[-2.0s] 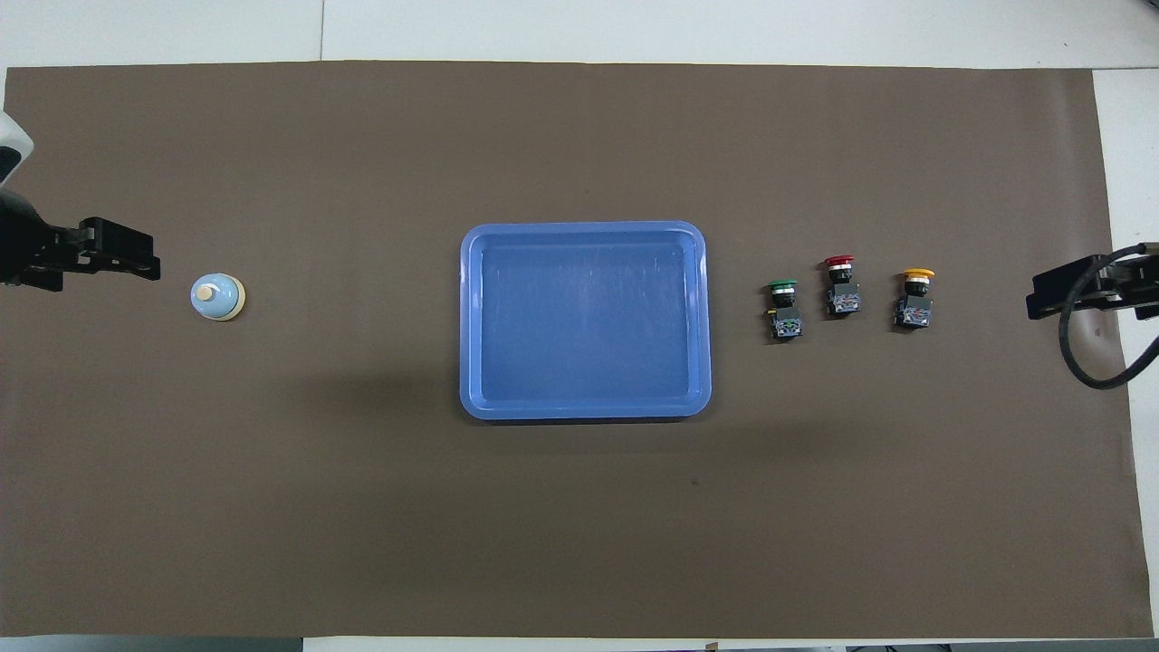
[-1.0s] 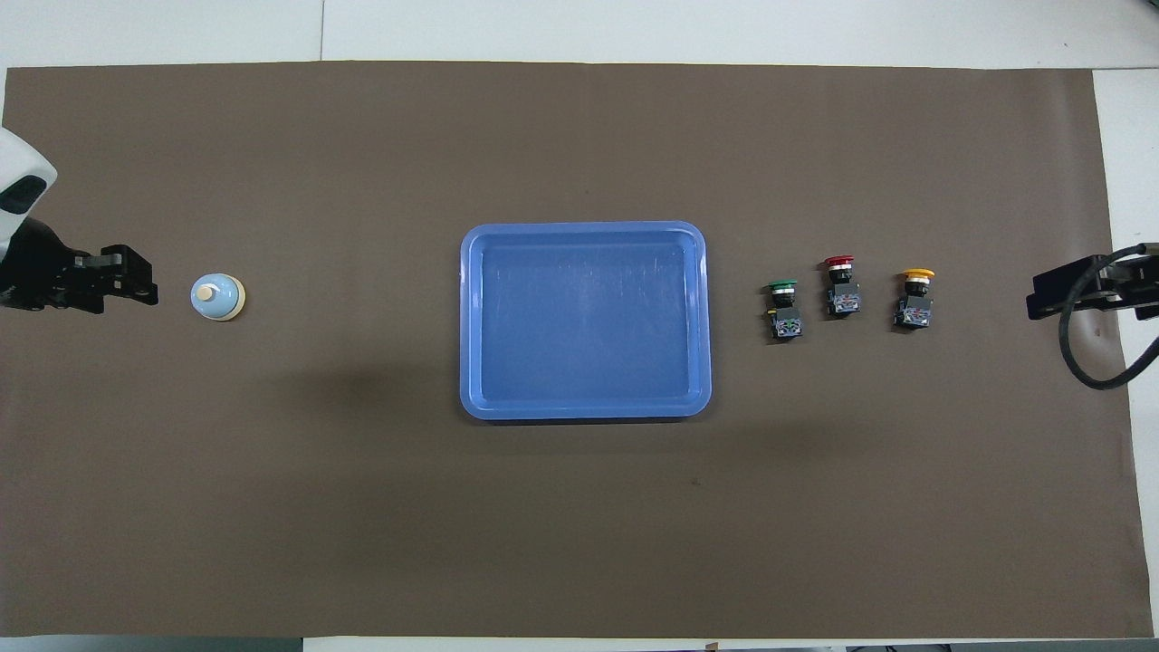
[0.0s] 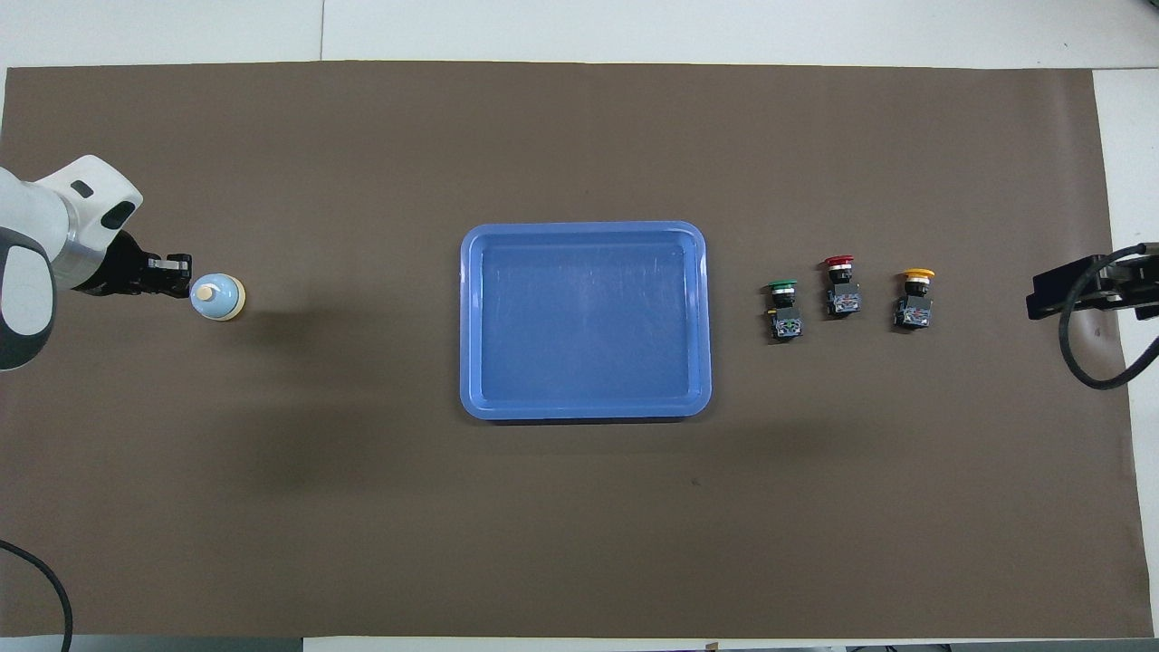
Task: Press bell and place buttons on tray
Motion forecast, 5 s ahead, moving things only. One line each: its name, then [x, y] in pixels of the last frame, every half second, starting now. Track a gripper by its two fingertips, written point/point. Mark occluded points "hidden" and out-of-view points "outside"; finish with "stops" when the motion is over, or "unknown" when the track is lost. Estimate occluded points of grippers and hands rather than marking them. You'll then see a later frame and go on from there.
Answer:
robot's left gripper: [183, 287]/[183, 287] [199, 299]/[198, 299] [204, 297]/[203, 297] [179, 275]/[141, 279] [150, 300]/[65, 305] [138, 319]/[47, 321] [139, 322]/[45, 323] stops

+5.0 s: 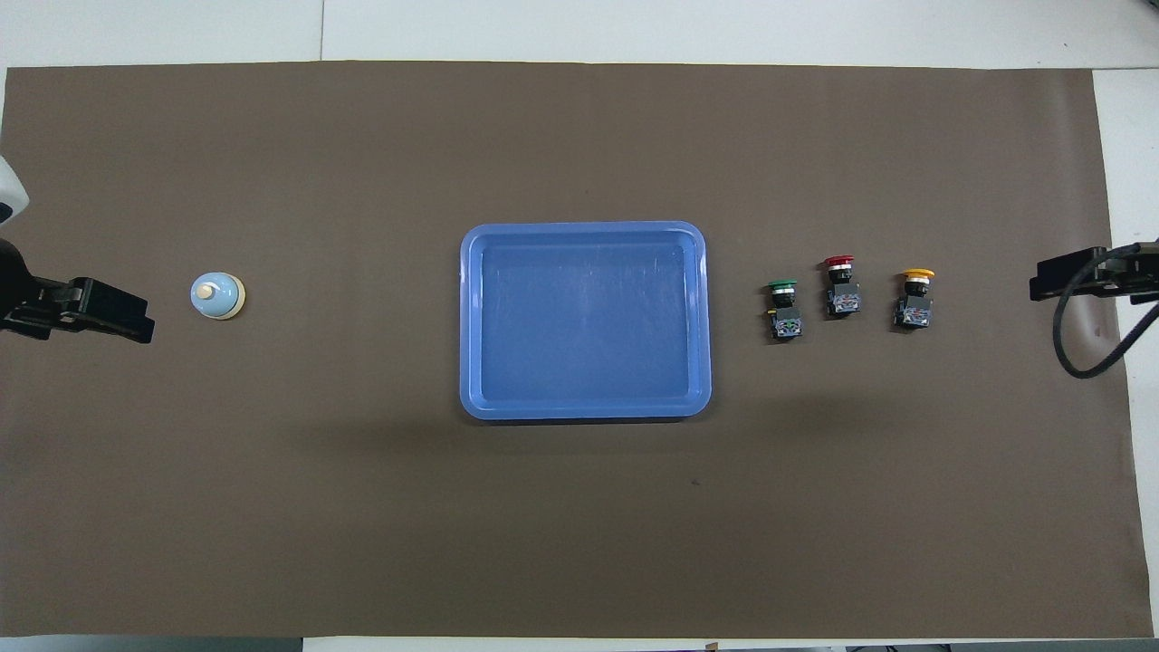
yellow push button: [915, 299] [915, 299] [915, 299] [915, 299] [915, 299] [890, 276] hidden hidden hidden hidden hidden
robot's right gripper: [1142, 290]/[1046, 286] [1043, 275]/[965, 272] [985, 292]/[915, 291] [961, 301]/[896, 301] [933, 313]/[902, 313] [917, 296]/[888, 296] [736, 291]/[704, 289] [669, 313]/[639, 310] [665, 324]/[636, 321] [673, 333]/[634, 330] [760, 297]/[692, 297]

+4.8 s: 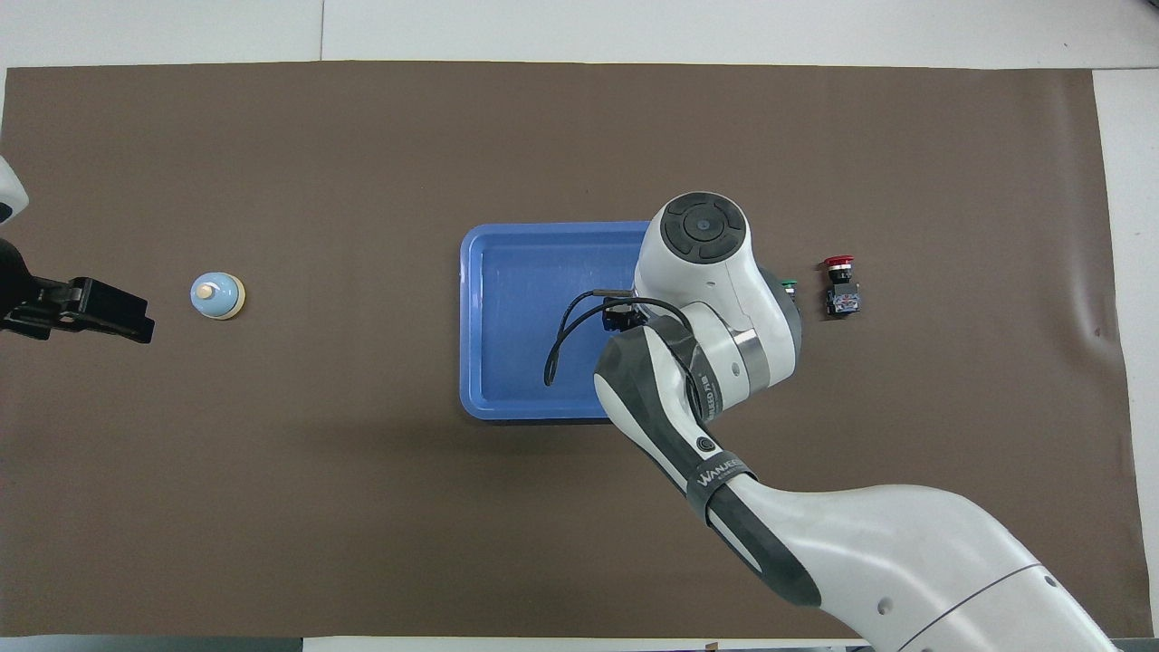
red push button: [842, 286] [842, 286] [842, 286] [842, 286] [842, 286] [841, 286] [798, 279] [766, 273] hidden hidden hidden
robot's right gripper: [694, 327]/[630, 323] [859, 272]/[789, 274] [891, 292]/[827, 298] [896, 294]/[833, 299] [878, 295]/[818, 300] [866, 303]/[821, 306] [842, 302]/[816, 305] [741, 304]/[711, 305] [651, 329]/[623, 328] [619, 322]/[591, 321] [614, 327]/[587, 326]

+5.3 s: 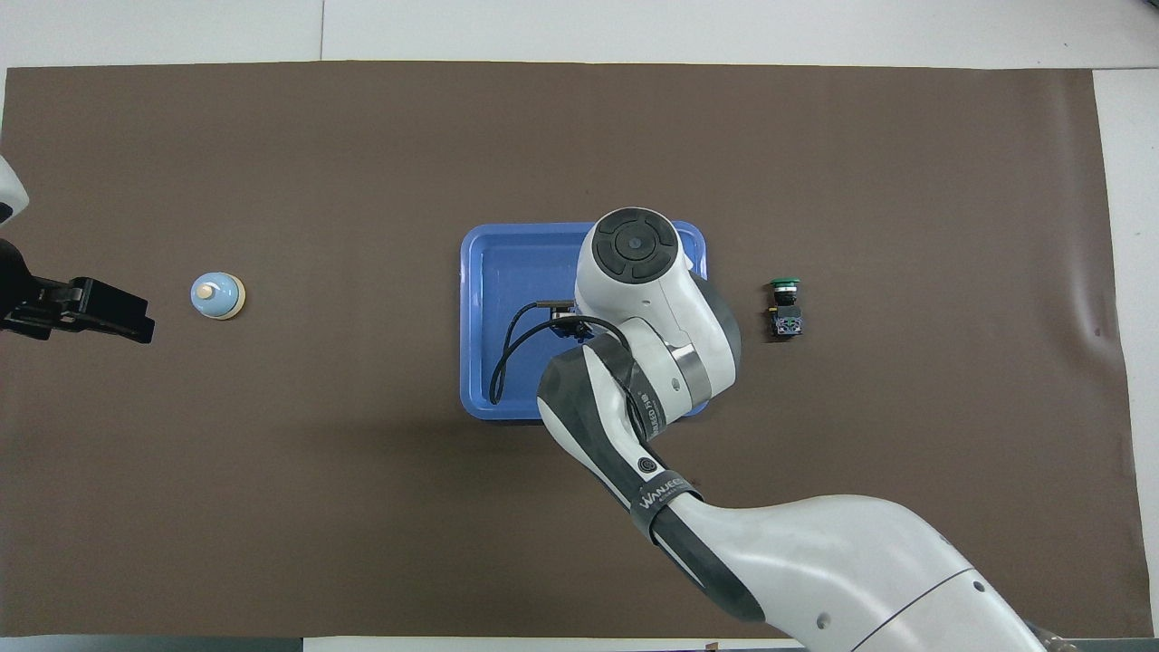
robot's right gripper: [620, 335]/[587, 334] [690, 291]/[621, 287] [841, 261]/[774, 260] [822, 288]/[758, 289] [815, 306]/[758, 306] [778, 300]/[750, 301] [701, 260]/[667, 259] [568, 307]/[538, 305] [555, 318]/[527, 316] [577, 310]/[523, 305] [697, 265]/[621, 266]

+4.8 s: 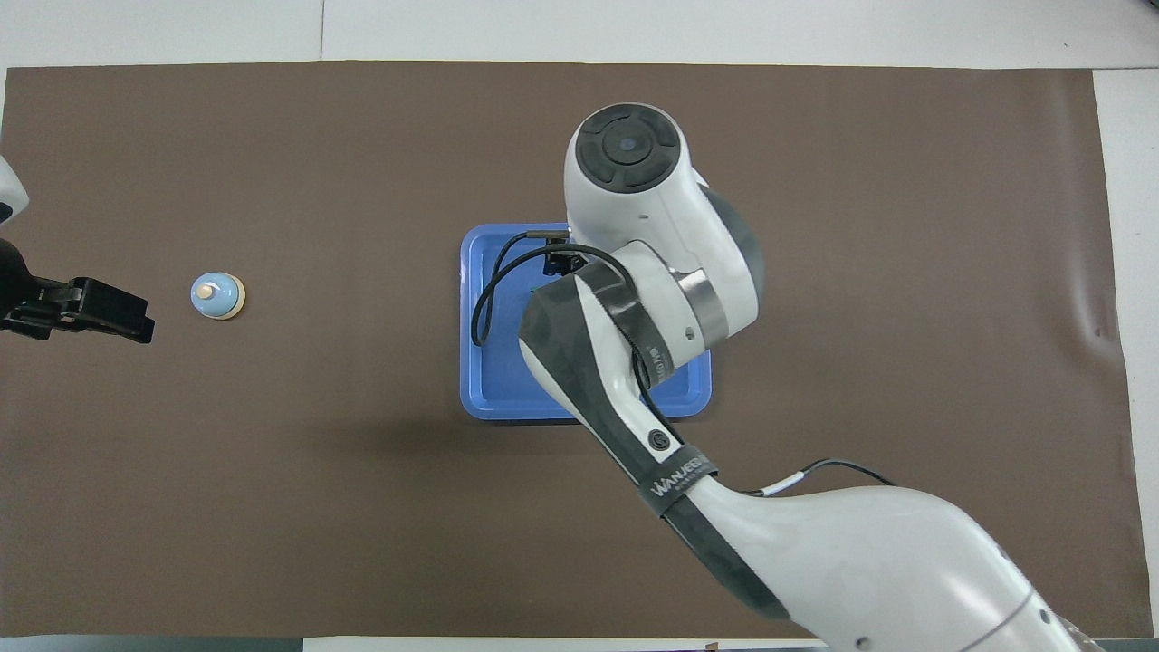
robot's left gripper: [143, 330]/[48, 328] [143, 330]/[48, 328] [143, 330]/[48, 328] [143, 330]/[48, 328] [143, 330]/[48, 328] [143, 333]/[48, 332] [103, 330]/[71, 334] [140, 314]/[139, 314] [177, 302]/[176, 302] [193, 293]/[192, 294] [204, 297]/[203, 297]
robot's right gripper: [641, 279]/[570, 275] [873, 266]/[789, 272] [1080, 312]/[981, 316] [1097, 317]/[1001, 320] [1107, 317]/[1011, 319] [1133, 316]/[1032, 318] [1130, 314]/[1029, 318] [1128, 309]/[1026, 313] [1116, 301]/[1017, 305] stops

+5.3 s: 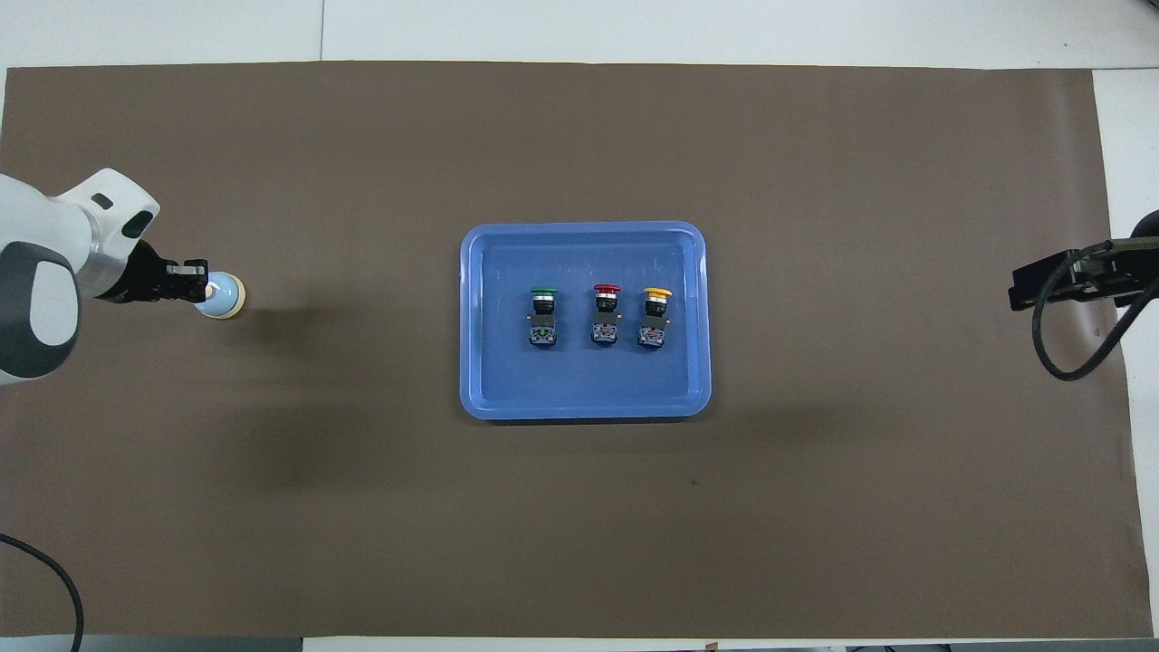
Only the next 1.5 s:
robot's left gripper: [196, 290]/[196, 290] [174, 299]/[111, 308] [163, 334]/[73, 341] [164, 328]/[72, 334]

